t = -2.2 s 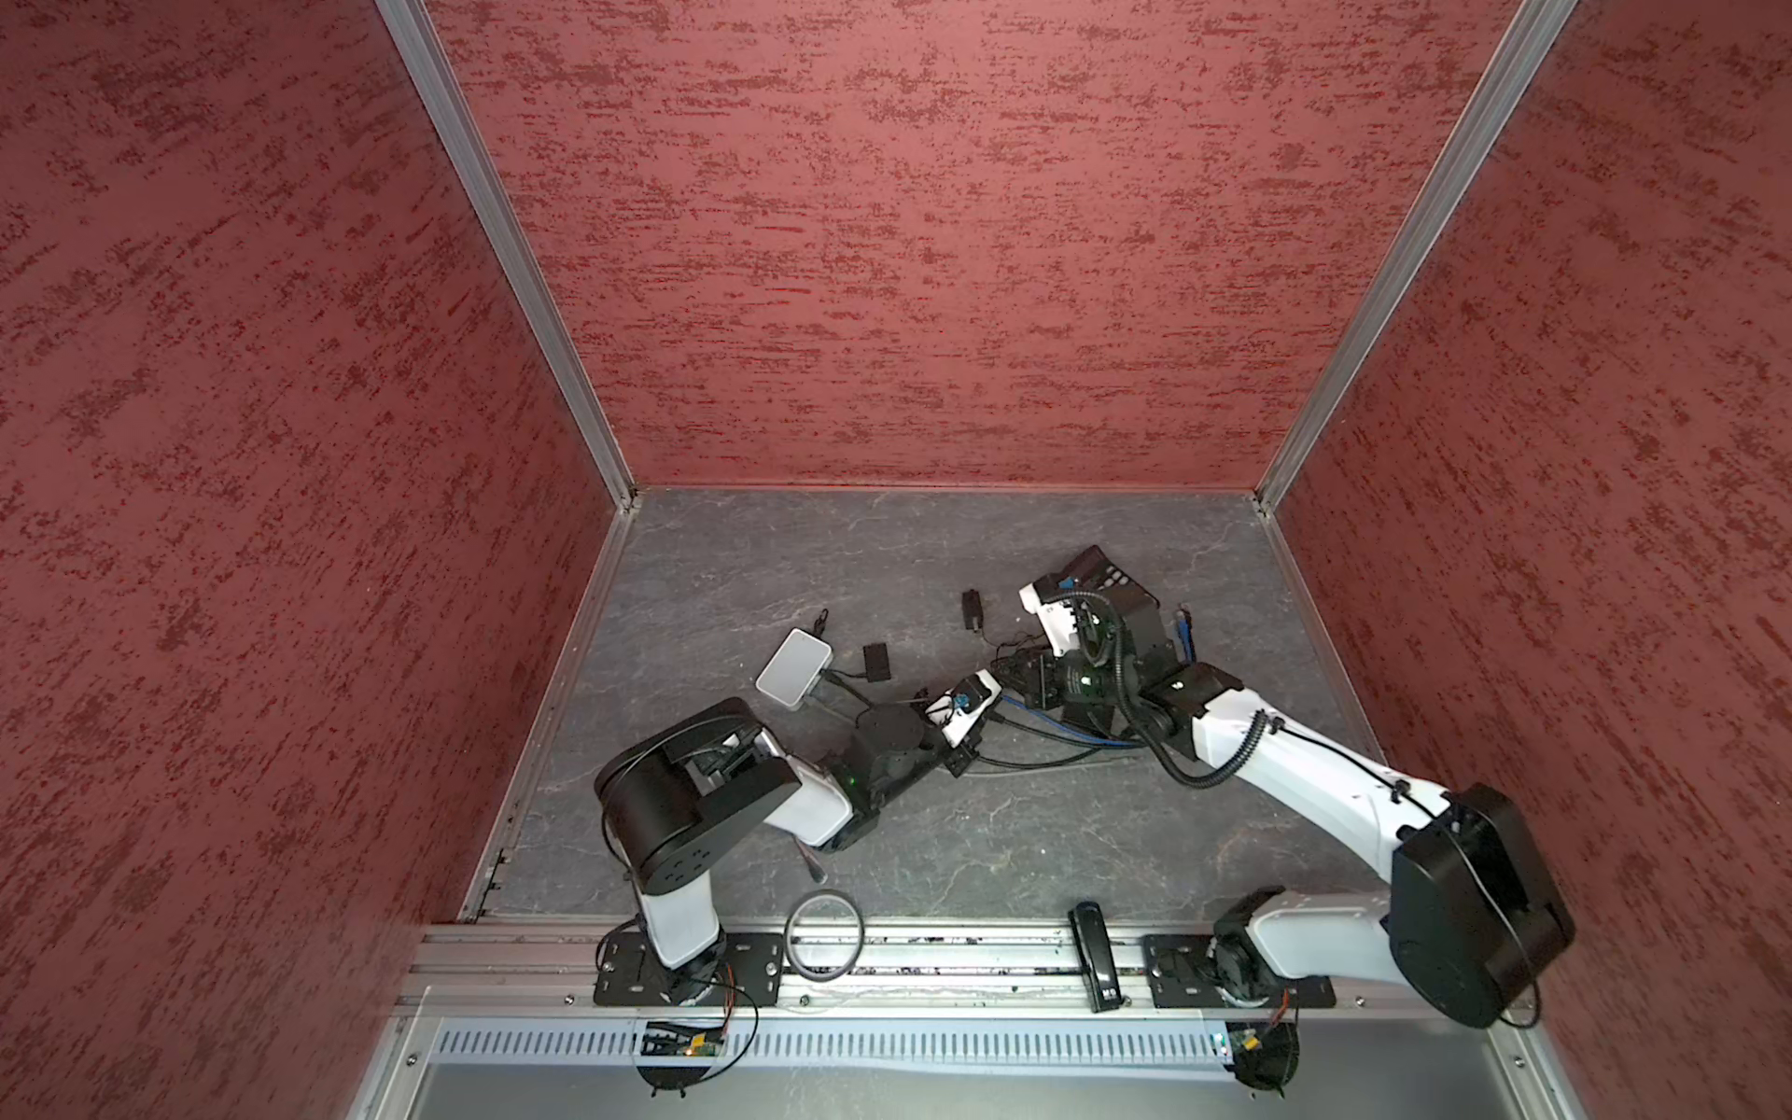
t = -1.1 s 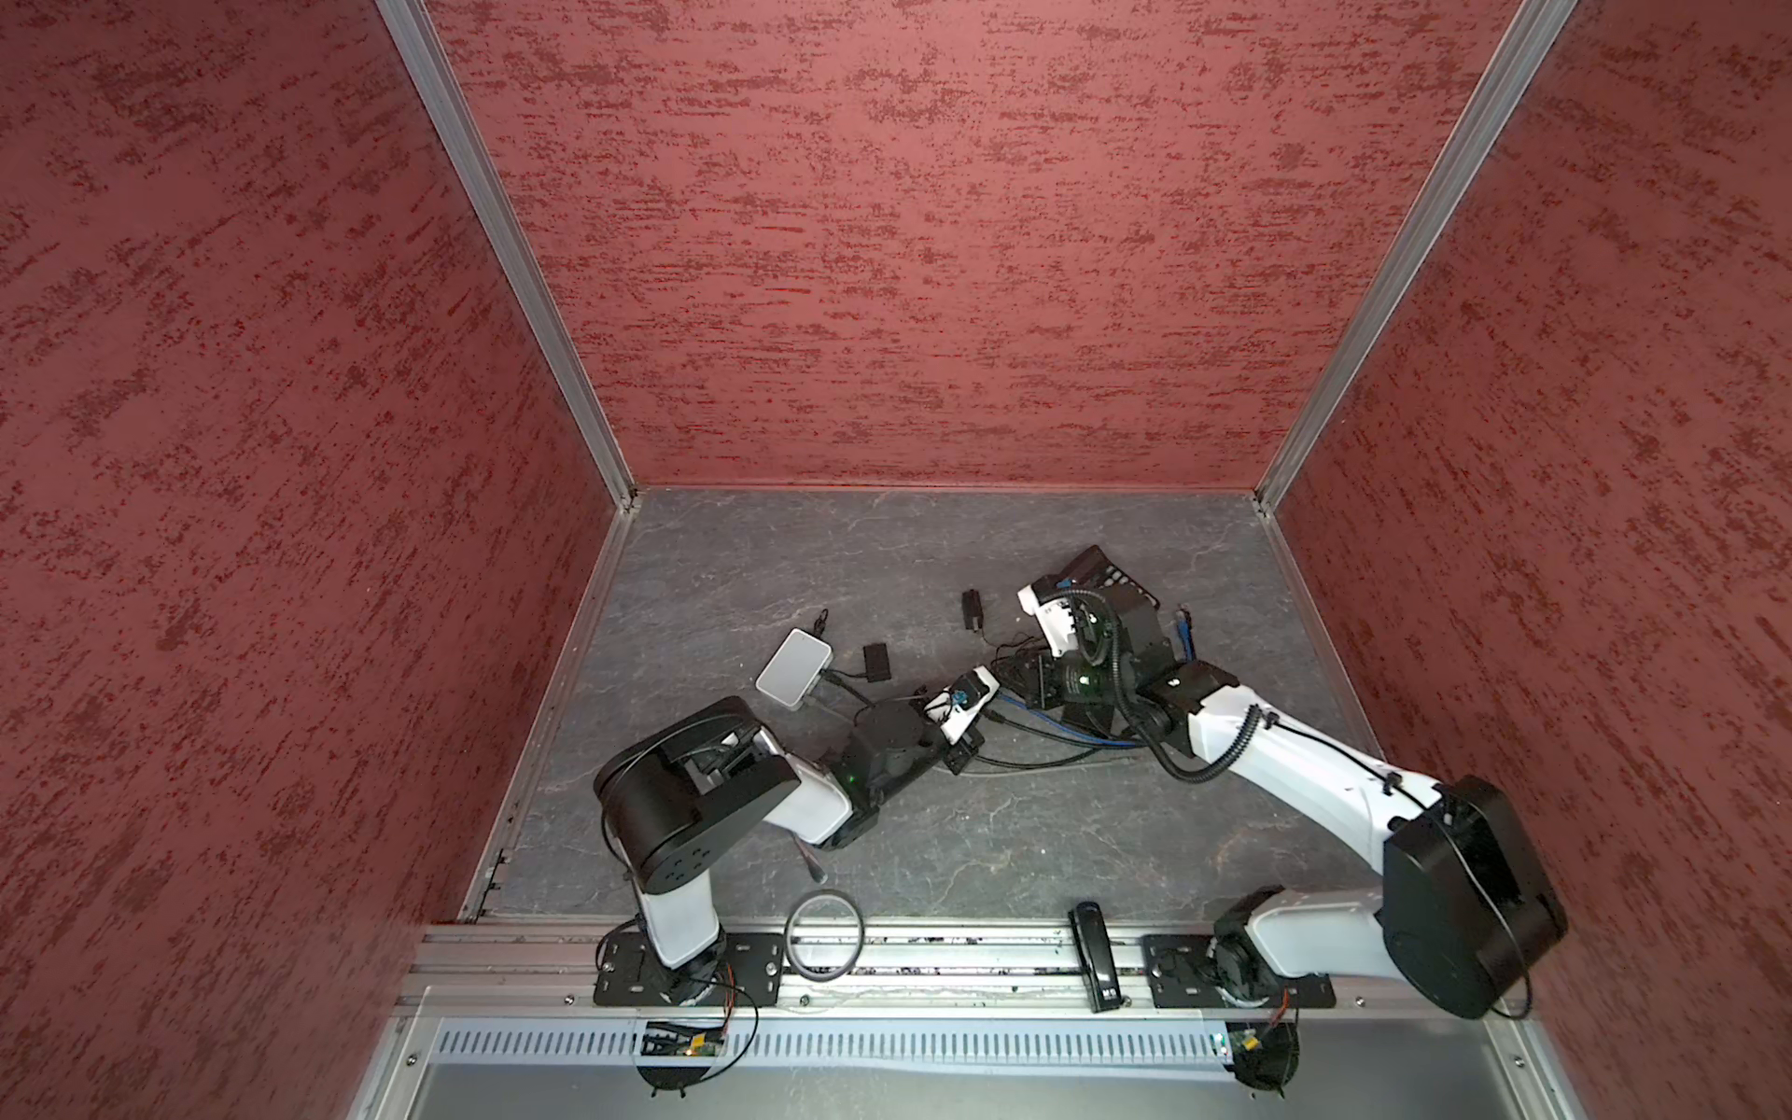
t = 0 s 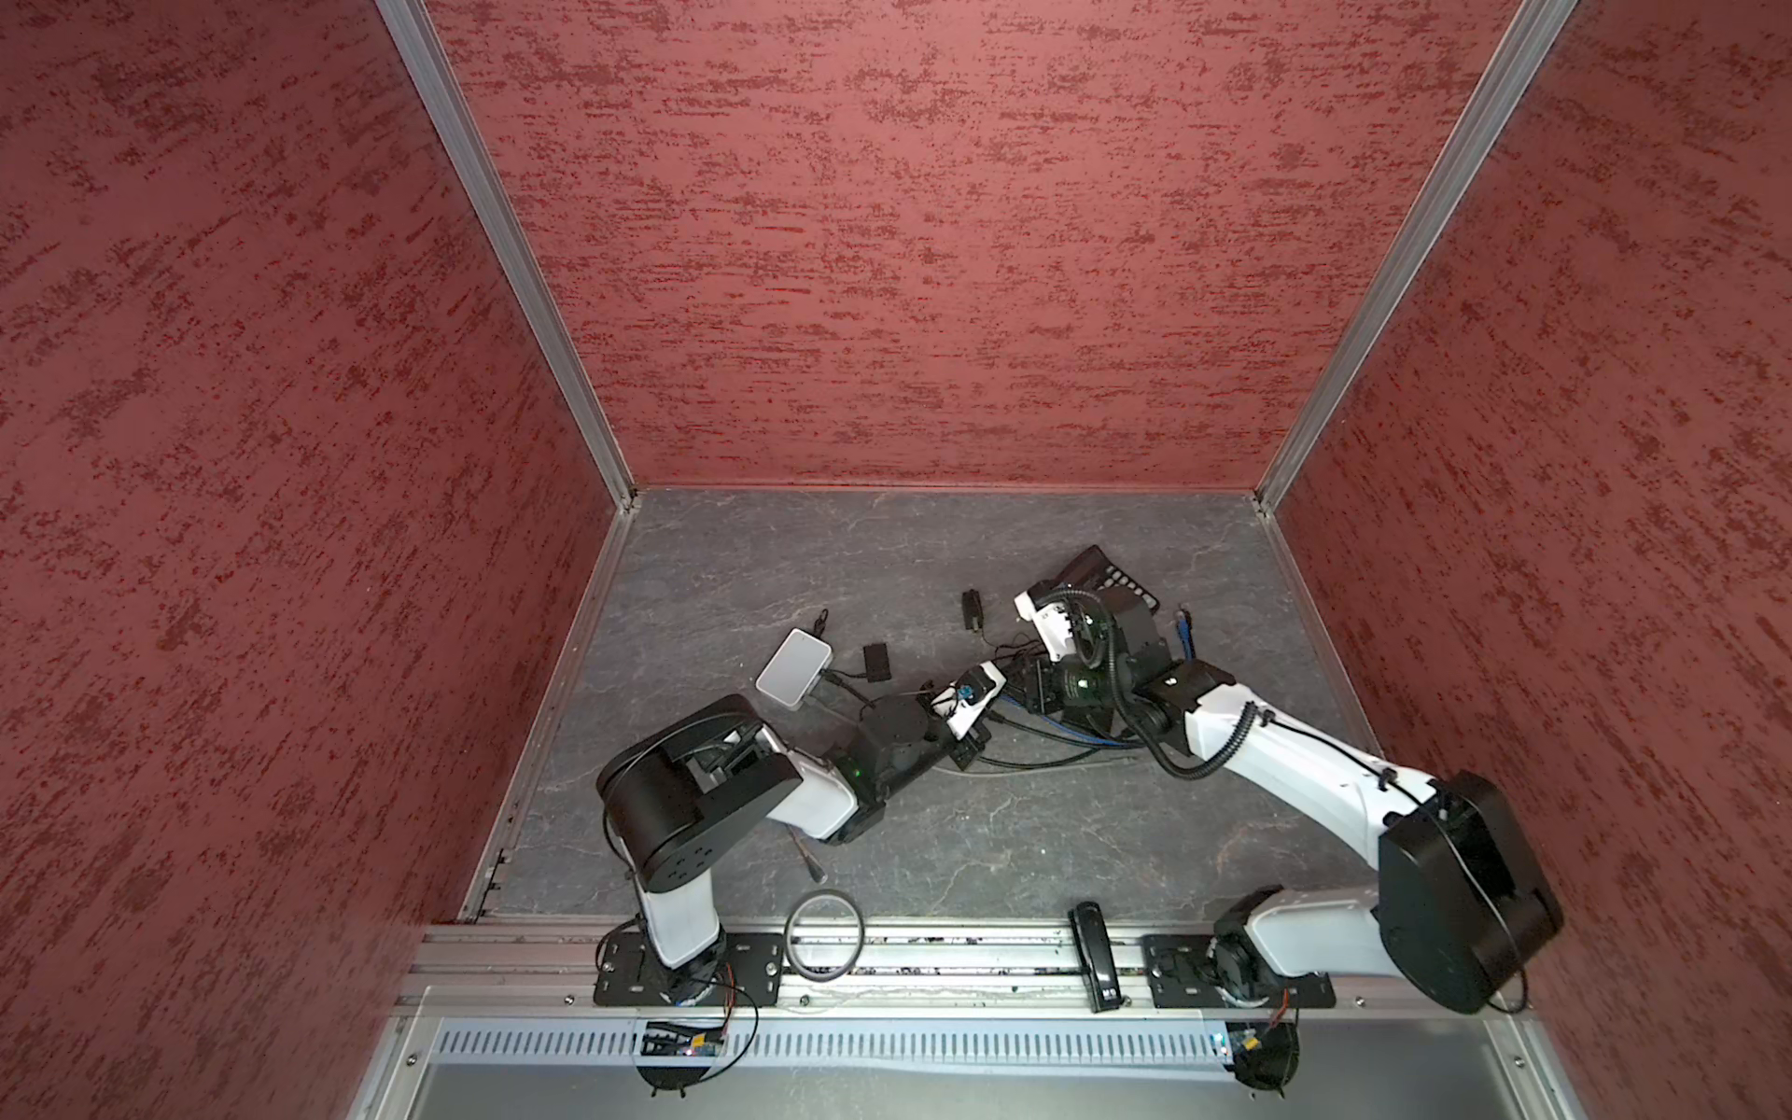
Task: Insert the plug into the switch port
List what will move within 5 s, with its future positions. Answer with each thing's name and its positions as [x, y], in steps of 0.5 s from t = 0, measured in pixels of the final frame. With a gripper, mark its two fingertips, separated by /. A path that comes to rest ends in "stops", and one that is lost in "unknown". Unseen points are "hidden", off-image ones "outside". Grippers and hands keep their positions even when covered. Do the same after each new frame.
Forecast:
black network switch: [1092, 692] [1092, 692] [1092, 692] [1091, 693] [1090, 695] [1088, 697] [1084, 697] [1079, 697] [1048, 709] [1003, 729] [957, 748]
thin black cord with plug: [1014, 666] [1014, 666] [1019, 661] [1032, 647] [1039, 636] stops
robot's left gripper: [999, 686]/[1001, 688] [983, 676]/[1007, 702] [969, 667]/[1020, 714] [1014, 684]/[1067, 727] [1036, 687]/[1091, 719] [1051, 696]/[1106, 728] [1057, 695]/[1112, 727] [1057, 694]/[1098, 718] [1017, 690]/[1054, 716] [994, 669]/[1031, 697] [914, 710]/[954, 736]
robot's right gripper: [990, 680]/[996, 678] [993, 675]/[996, 674] [1000, 619]/[1004, 618] [1041, 593]/[1046, 593] [1068, 588]/[1072, 588] stops

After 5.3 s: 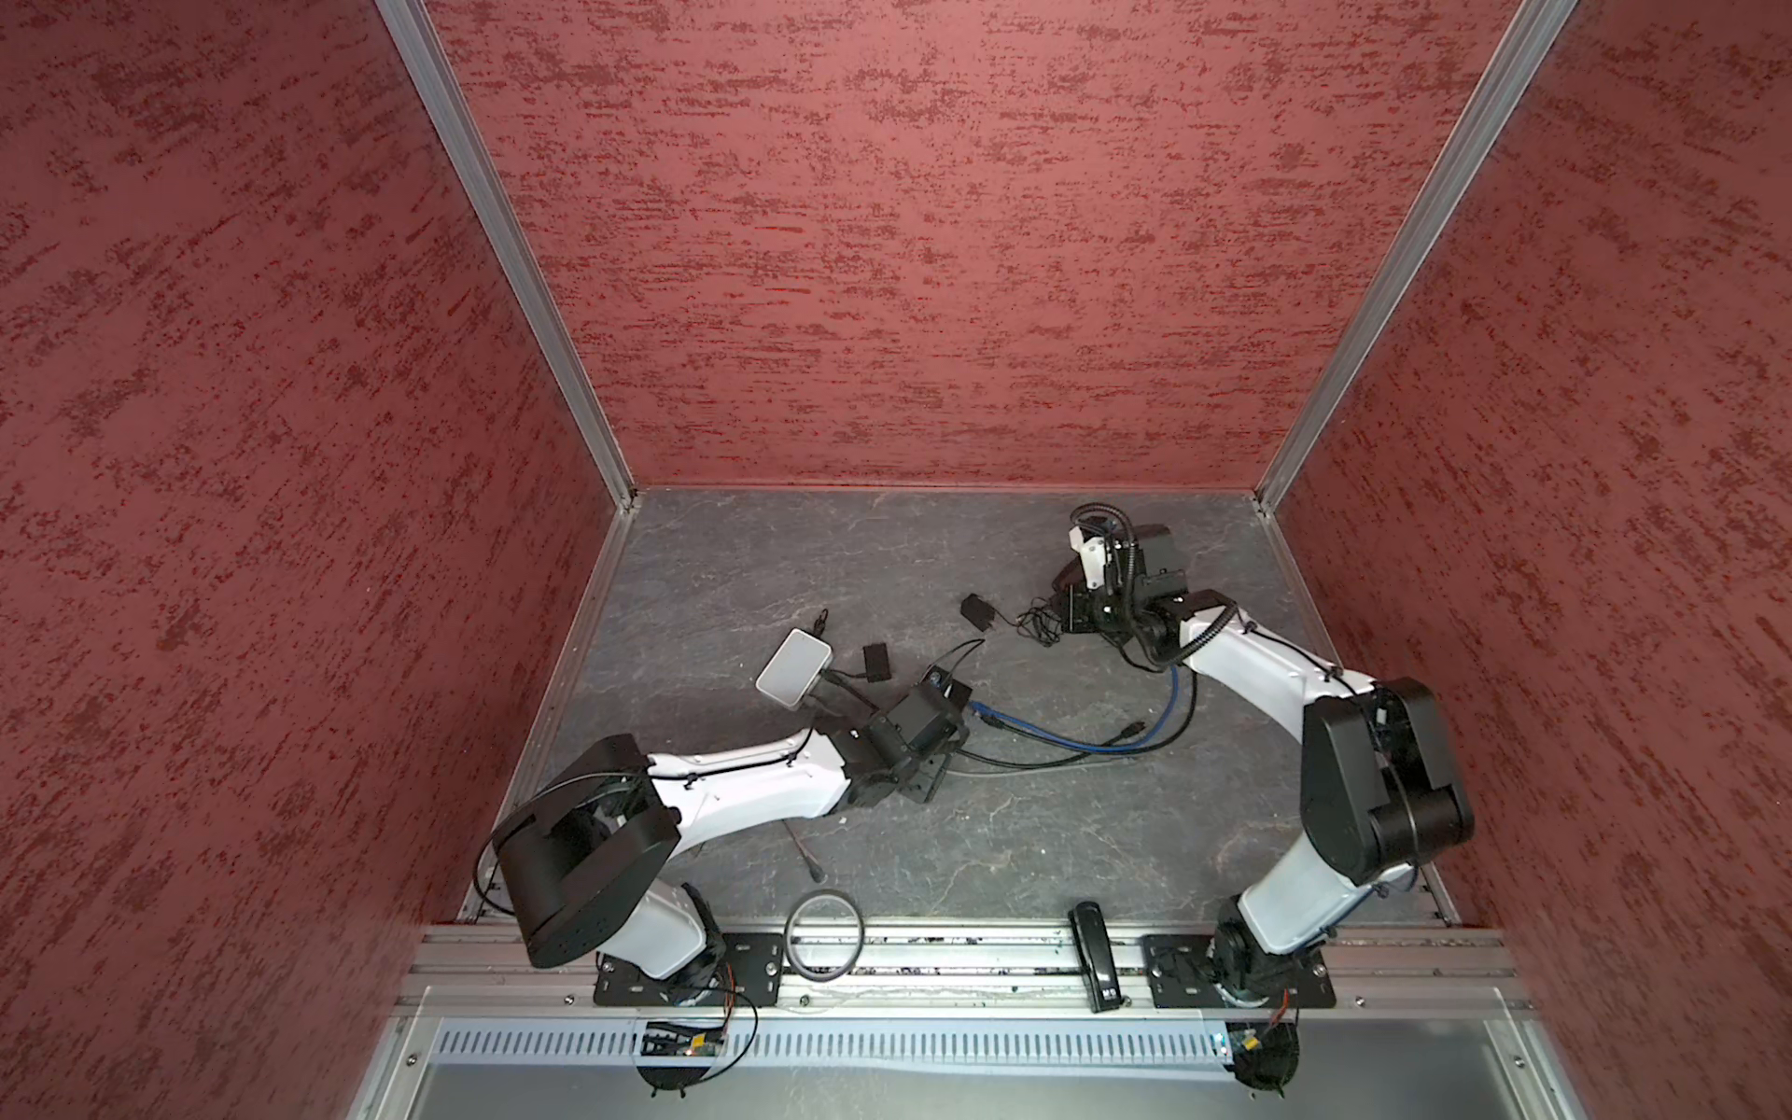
black network switch: [932, 759] [924, 767] [920, 755] [918, 745] [918, 745] [921, 742] [935, 732] [954, 733] [973, 724] stops
thin black cord with plug: [1042, 624] [1040, 624] [1039, 624] [1039, 624] [1039, 624] [1038, 625] [1035, 631] [1033, 646] [1034, 655] stops
robot's left gripper: [893, 737]/[934, 760] [882, 755]/[931, 778] [891, 734]/[946, 752] [896, 713]/[950, 729] [899, 723]/[946, 740] [900, 724]/[941, 741] [912, 706]/[951, 731] [945, 699]/[975, 740] [964, 688]/[991, 730] stops
robot's right gripper: [1053, 601]/[1057, 601] [1041, 608]/[1045, 607] [1041, 609]/[1045, 608] [1041, 612]/[1045, 611] [1040, 611]/[1044, 611] [1037, 612]/[1041, 612] [1025, 622]/[1028, 622] [1021, 632]/[1024, 631] [1027, 649]/[1030, 648] [1023, 662]/[1025, 661] [1019, 669]/[1022, 667]

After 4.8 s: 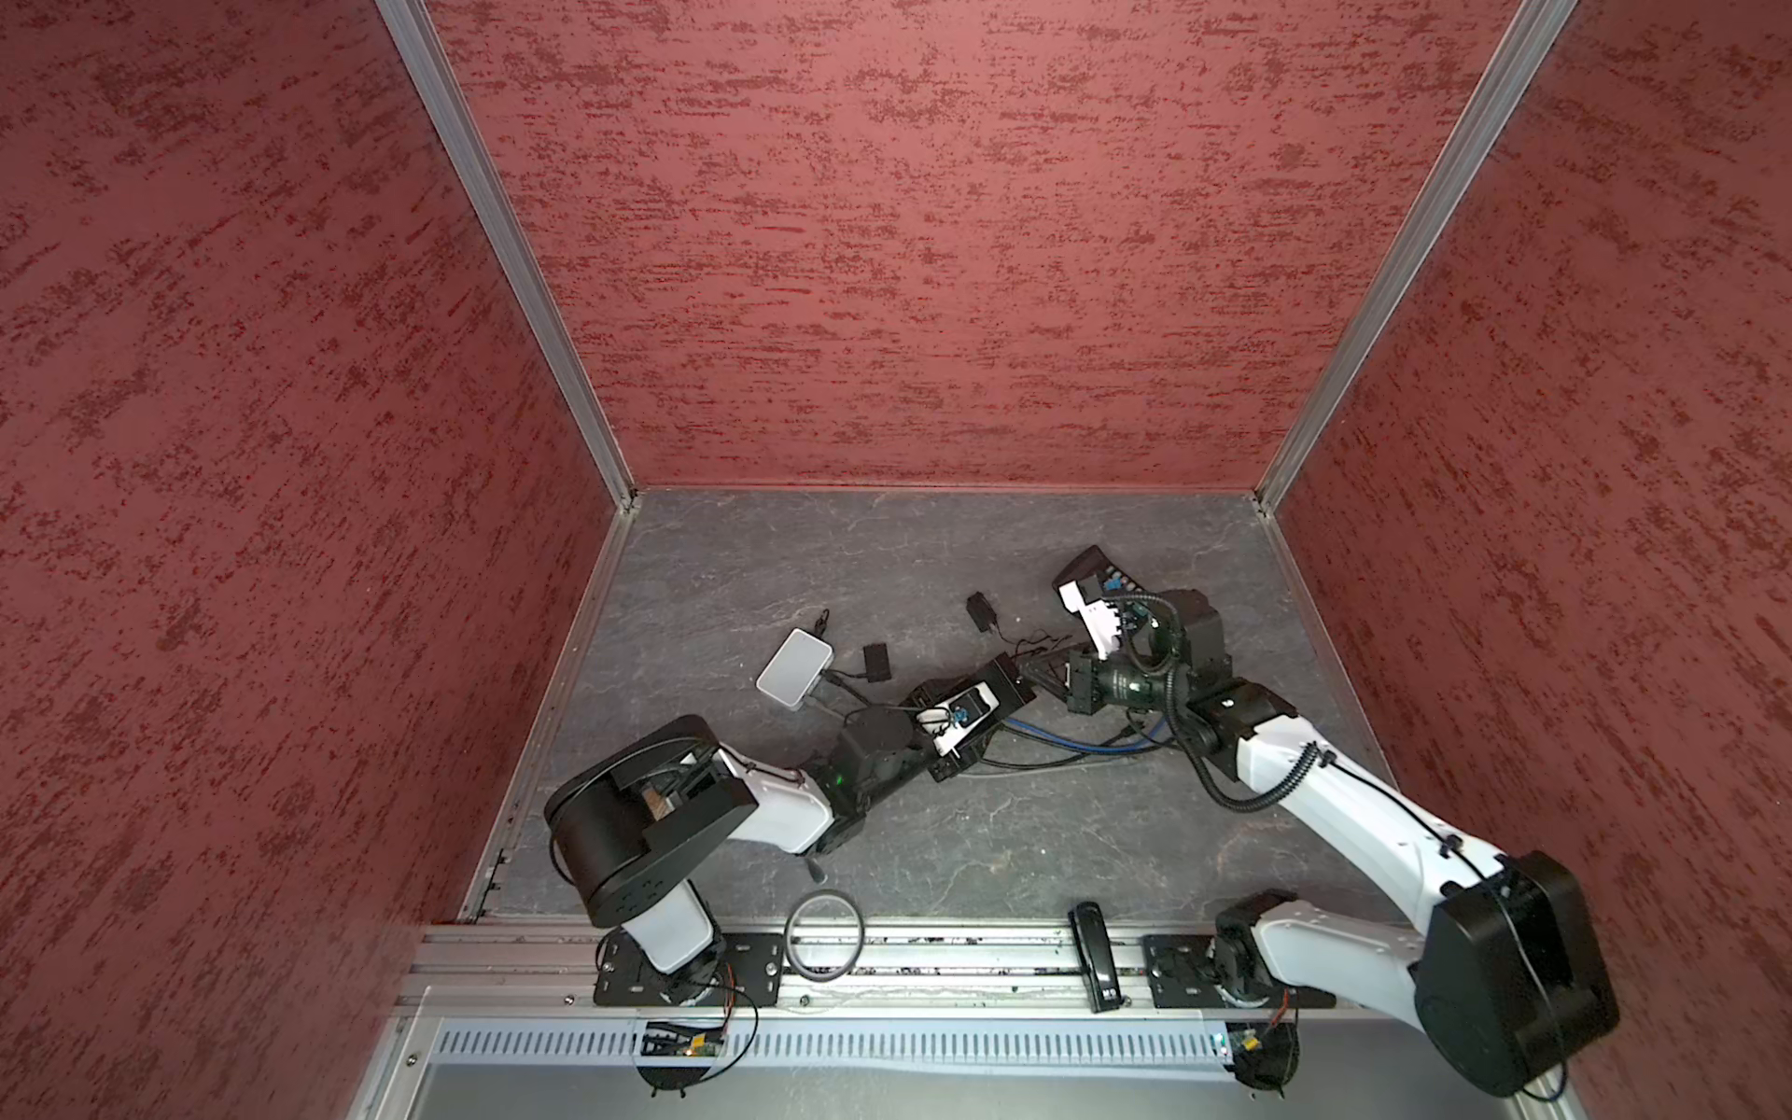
black network switch: [977, 717] [977, 717] [974, 717] [971, 713] [968, 709] [966, 703] [963, 694] [966, 689] stops
robot's left gripper: [967, 679]/[995, 719] [965, 678]/[993, 718] [966, 681]/[994, 721] [970, 680]/[998, 720] [969, 674]/[999, 714] [965, 664]/[995, 703] [961, 656]/[992, 694] [966, 647]/[998, 685] stops
robot's right gripper: [1019, 668]/[1021, 666] [1019, 671]/[1021, 670] [1017, 671]/[1020, 669] [1016, 670]/[1019, 669] [1011, 663]/[1014, 662] [1003, 654]/[1006, 652] [997, 645]/[1001, 644] [998, 637]/[1002, 636] stops

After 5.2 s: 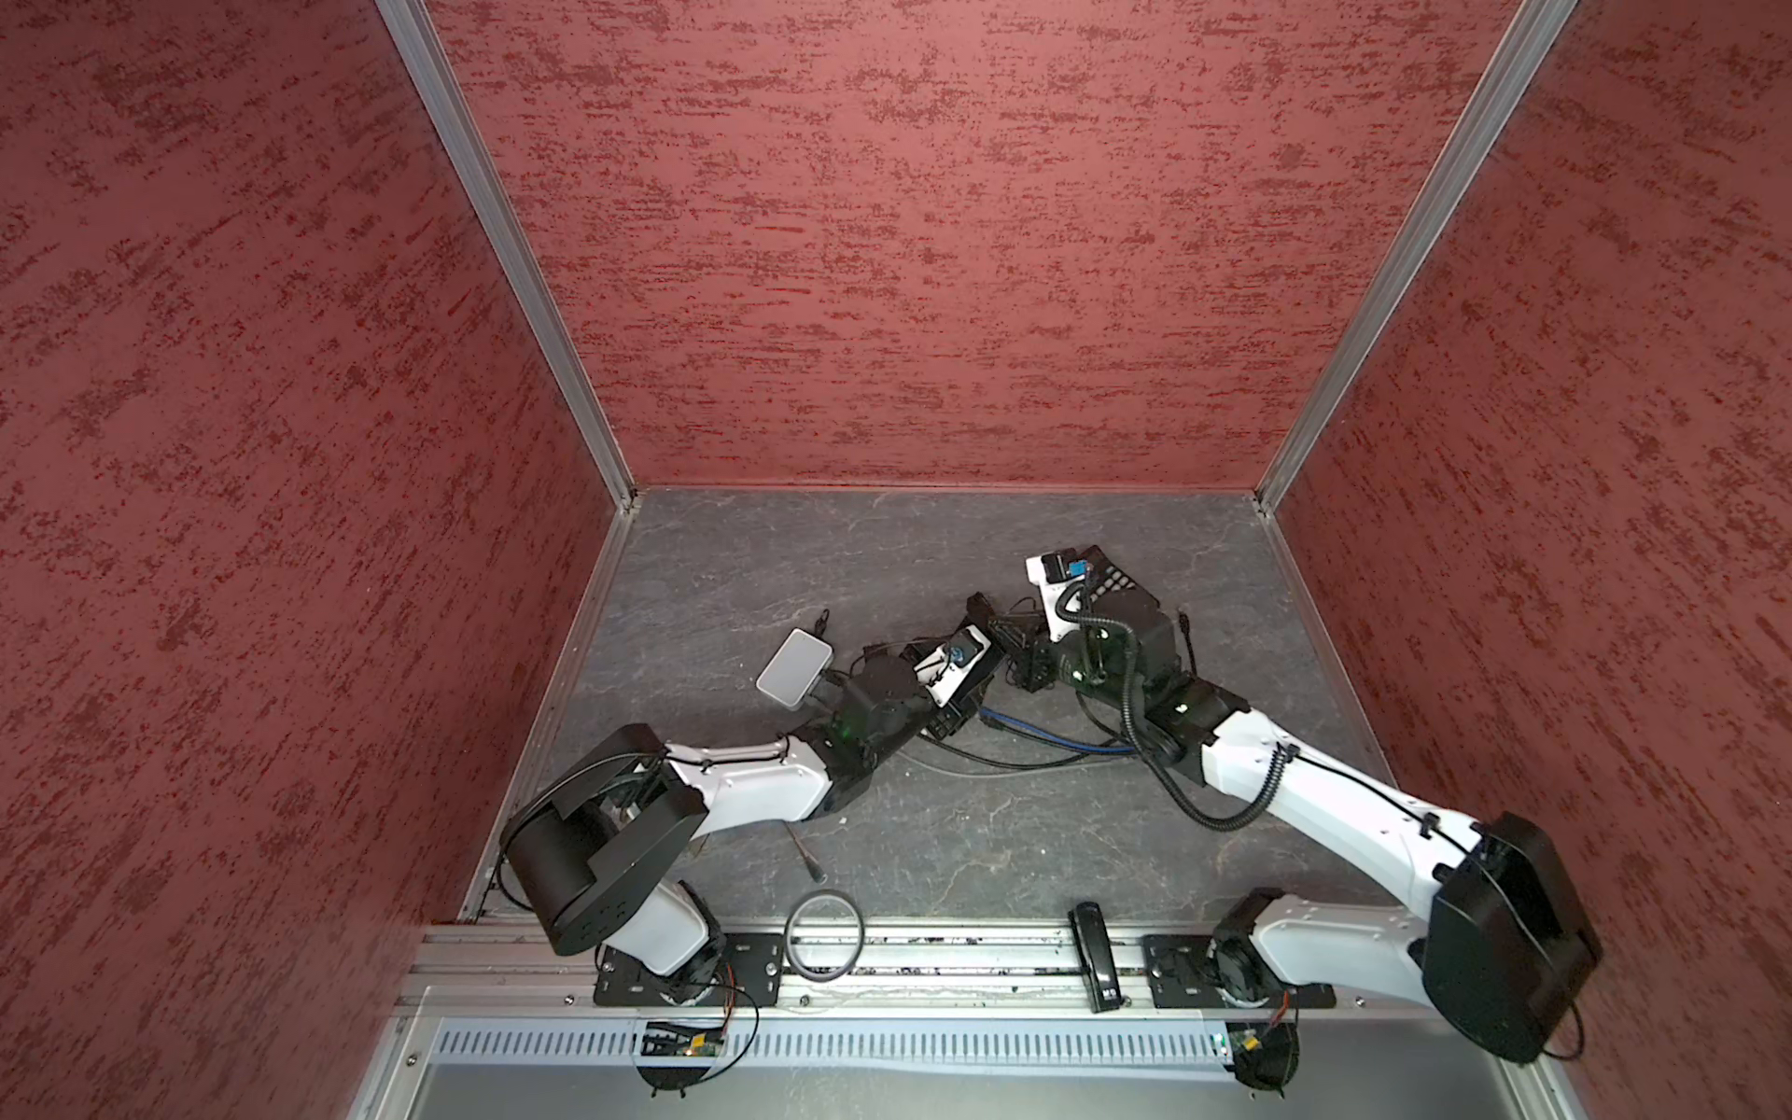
black network switch: [960, 678] [949, 694] [966, 736] [969, 734] [972, 722] [963, 714] stops
robot's left gripper: [959, 637]/[992, 673] [940, 657]/[973, 695] [962, 694]/[990, 738] [962, 691]/[991, 734] [964, 676]/[995, 718] [950, 673]/[983, 710] stops
robot's right gripper: [985, 631]/[989, 629] [971, 643]/[975, 641] [960, 651]/[967, 648] [954, 654]/[973, 645] [969, 657]/[994, 649] [978, 656]/[1004, 648] [992, 657]/[1007, 655] stops

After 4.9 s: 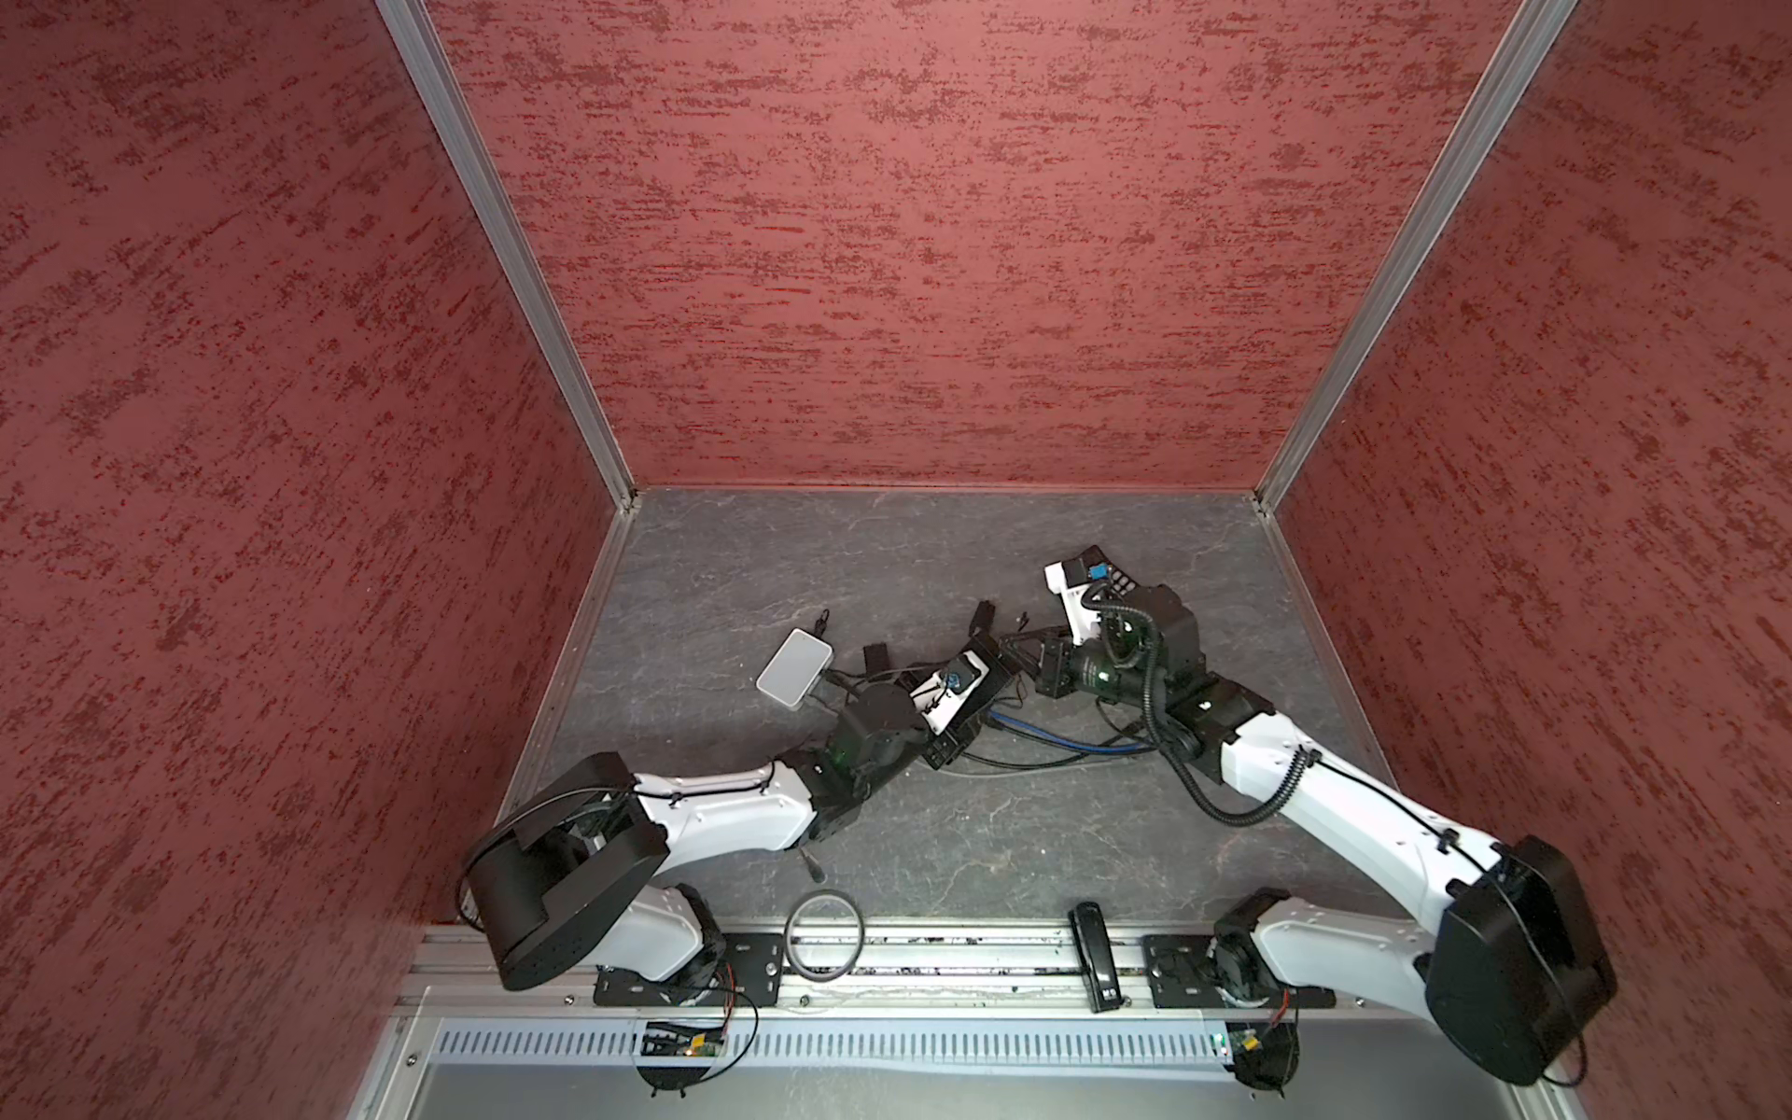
black network switch: [966, 706] [966, 692] [966, 689] [954, 703] [927, 728] [901, 768] [890, 801] [897, 763] [894, 756] [897, 739] [899, 734]
robot's left gripper: [954, 664]/[988, 701] [957, 649]/[992, 686] [956, 641]/[991, 678] [940, 672]/[974, 707] [901, 701]/[941, 728] [880, 751]/[924, 770] [871, 771]/[913, 790] [879, 732]/[920, 751] [877, 726]/[917, 746] [872, 677]/[930, 704] [874, 676]/[936, 706]
robot's right gripper: [998, 645]/[1001, 644] [998, 631]/[1001, 630] [995, 624]/[999, 623] [987, 649]/[994, 647] [1002, 662]/[1026, 656] [1025, 659]/[1052, 652] [1024, 663]/[1052, 655] [1030, 665]/[1058, 653] [1036, 724]/[1059, 701] [1035, 732]/[1053, 711] [1031, 738]/[1044, 721]

